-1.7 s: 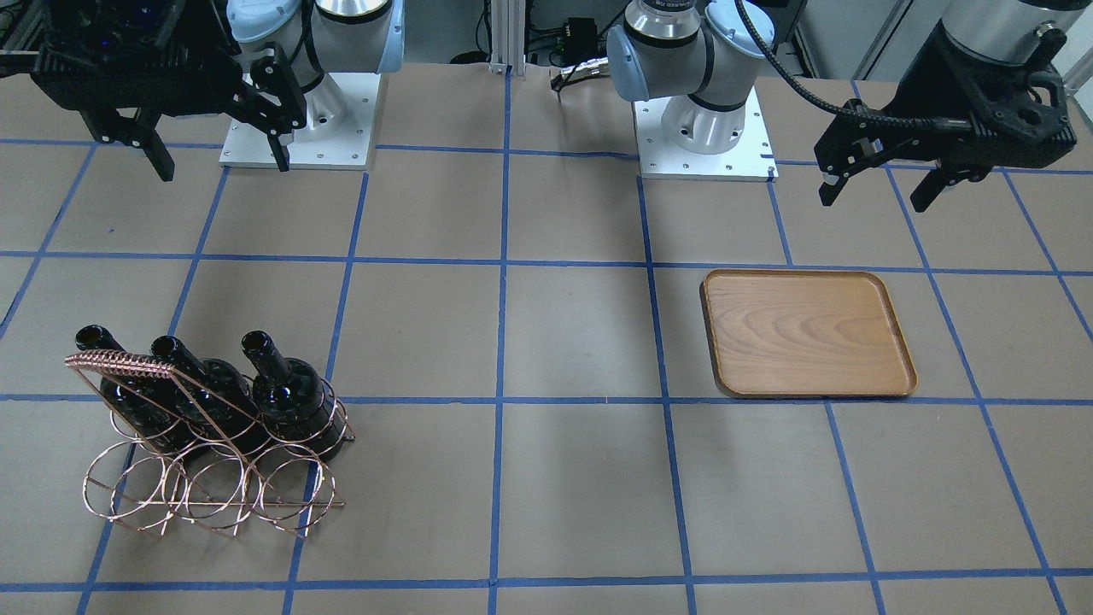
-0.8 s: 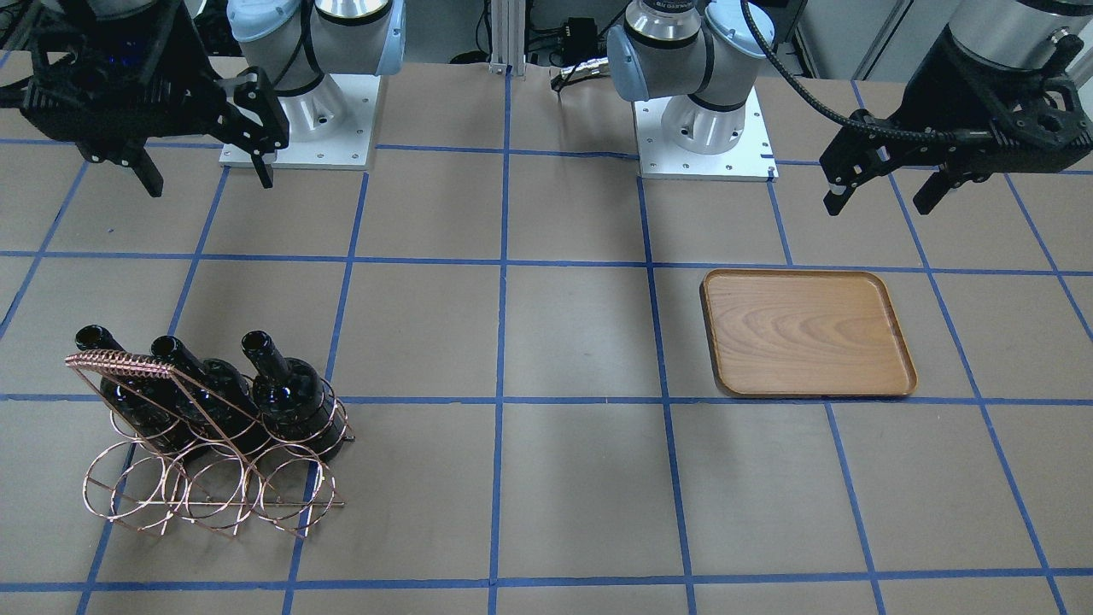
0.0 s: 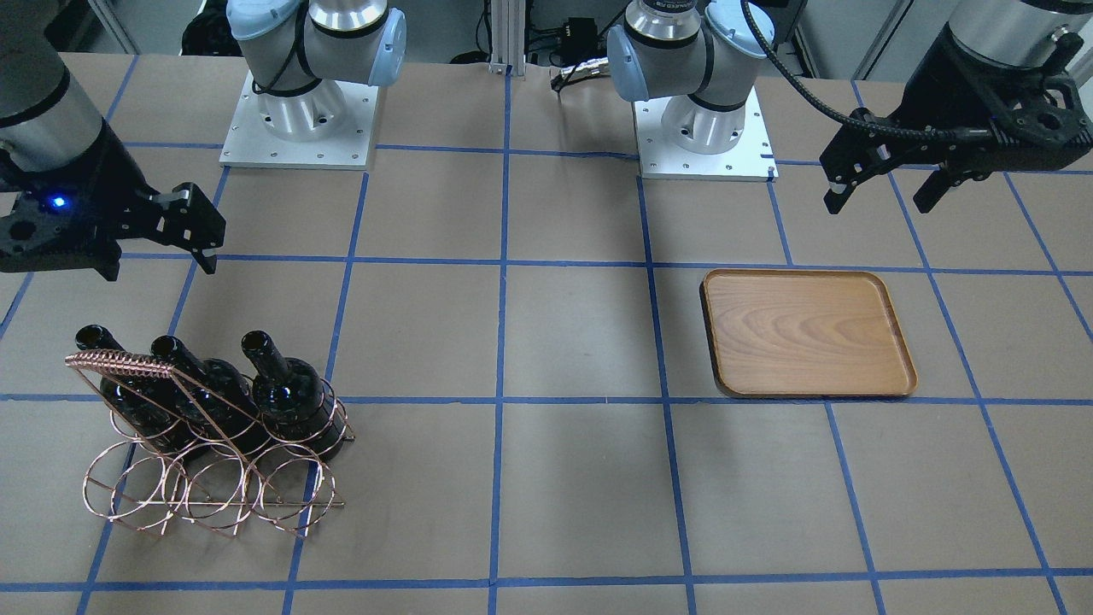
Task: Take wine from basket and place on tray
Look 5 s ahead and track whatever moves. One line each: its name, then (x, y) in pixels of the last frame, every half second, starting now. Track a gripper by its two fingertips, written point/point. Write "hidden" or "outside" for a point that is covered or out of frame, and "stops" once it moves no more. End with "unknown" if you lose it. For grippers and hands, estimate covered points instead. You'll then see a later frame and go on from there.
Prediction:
dark wine bottle: (217, 396) (217, 396) (217, 396) (217, 396) (217, 396) (204, 373) (178, 291) (313, 295) (448, 300) (539, 305) (541, 312)
robot's left gripper: (915, 206)/(833, 208) (915, 206)/(833, 208) (915, 205)/(833, 206) (916, 205)/(835, 207) (918, 207)/(837, 209) (919, 205)/(837, 208) (927, 202)/(847, 206) stops
robot's right gripper: (214, 295)/(131, 301) (217, 328)/(143, 334) (217, 351)/(153, 356) (212, 361)/(156, 365) (203, 363)/(172, 366) (183, 350)/(151, 353) (140, 206)/(102, 207) (339, 151)/(307, 148) (523, 221)/(495, 218) (558, 265)/(533, 264) (565, 277)/(536, 275)

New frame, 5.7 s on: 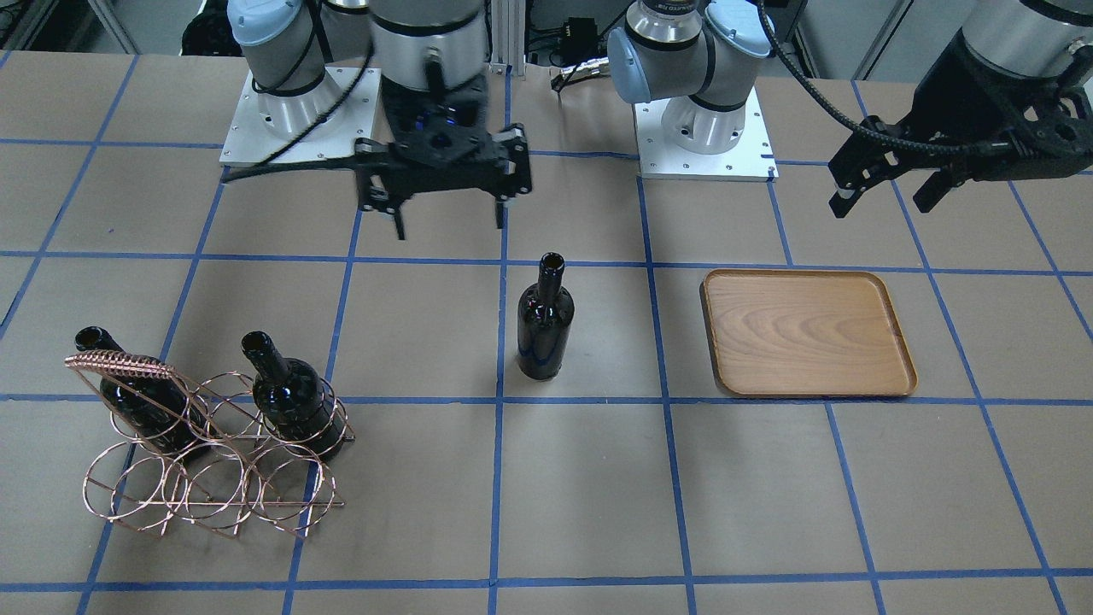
dark wine bottle: (545, 323) (545, 323) (545, 323) (545, 323) (561, 315) (605, 295) (732, 270) (796, 274) (840, 284) (839, 295) (839, 297)
robot's left gripper: (895, 215)/(818, 222) (754, 269)/(676, 278) (602, 266)/(529, 272) (577, 277)/(516, 282) (560, 279)/(534, 281) (624, 251)/(598, 252) (762, 221)/(737, 221) (873, 212)/(849, 212) (891, 235)/(868, 234) (890, 245)/(867, 244) (912, 245)/(858, 242)
robot's right gripper: (435, 211)/(342, 221) (306, 187)/(202, 195) (308, 183)/(210, 190) (311, 182)/(215, 189) (312, 179)/(217, 186) (311, 172)/(216, 178) (308, 164)/(214, 167) (284, 167)/(194, 167) (267, 170)/(179, 169) (274, 167)/(185, 166) (303, 169)/(212, 170)

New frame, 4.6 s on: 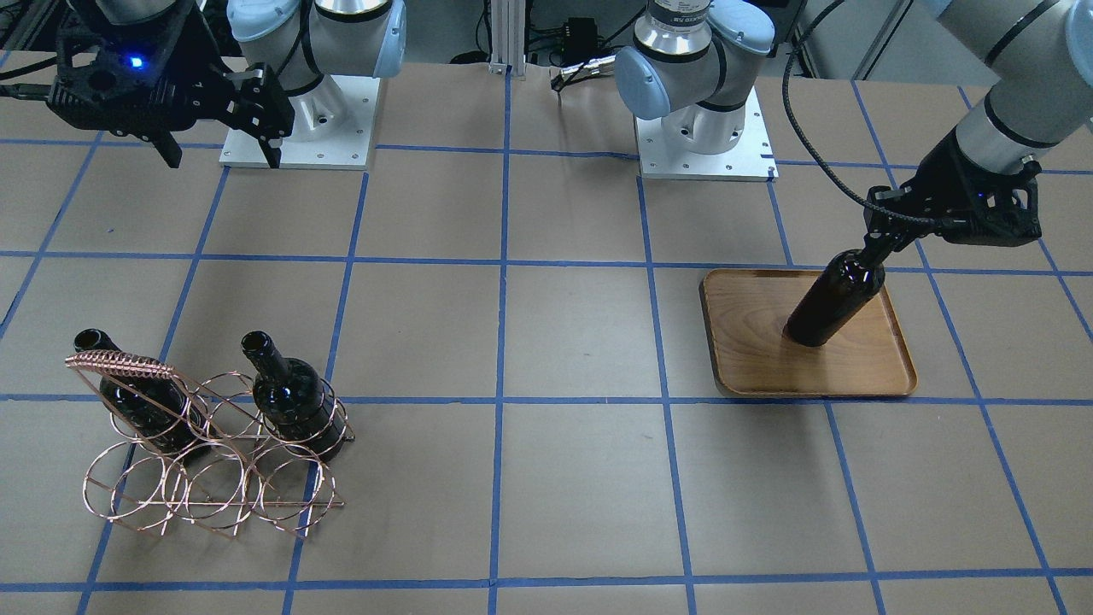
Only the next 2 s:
robot's left gripper: (890, 246)/(867, 245) (923, 242)/(858, 240) (933, 224)/(859, 232) (791, 208)/(708, 218) (739, 201)/(654, 207)
robot's right gripper: (277, 166)/(186, 165) (306, 171)/(214, 173) (284, 183)/(187, 184) stops

